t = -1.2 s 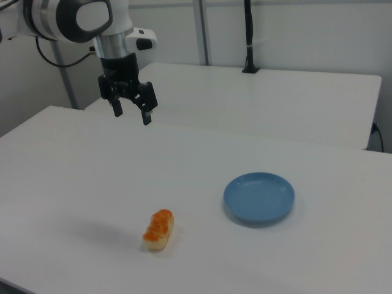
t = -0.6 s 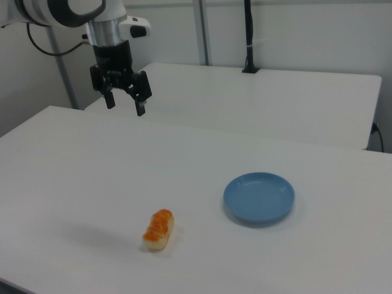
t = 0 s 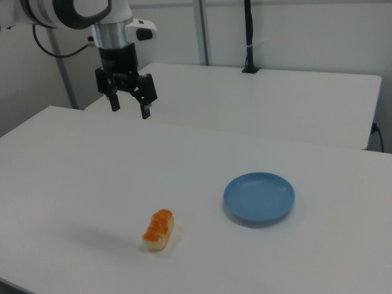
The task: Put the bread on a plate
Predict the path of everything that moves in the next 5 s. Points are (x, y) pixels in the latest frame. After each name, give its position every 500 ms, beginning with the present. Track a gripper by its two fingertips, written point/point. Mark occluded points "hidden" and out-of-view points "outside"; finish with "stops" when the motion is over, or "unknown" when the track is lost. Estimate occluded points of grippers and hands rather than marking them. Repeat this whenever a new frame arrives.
orange-topped bread roll: (159, 230) (159, 230) (159, 230) (159, 230) (160, 231) (184, 211) (208, 192) (229, 177) (241, 182) (252, 186) (260, 189)
gripper: (146, 117)/(118, 111) (157, 143)/(128, 137) (180, 195)/(151, 191) (180, 225)/(150, 222) (178, 234)/(150, 231) (170, 237)/(159, 236) (206, 191)/(194, 191) (244, 186)/(230, 185) (268, 193)/(251, 189) (269, 173)/(245, 168) (201, 142)/(176, 135)

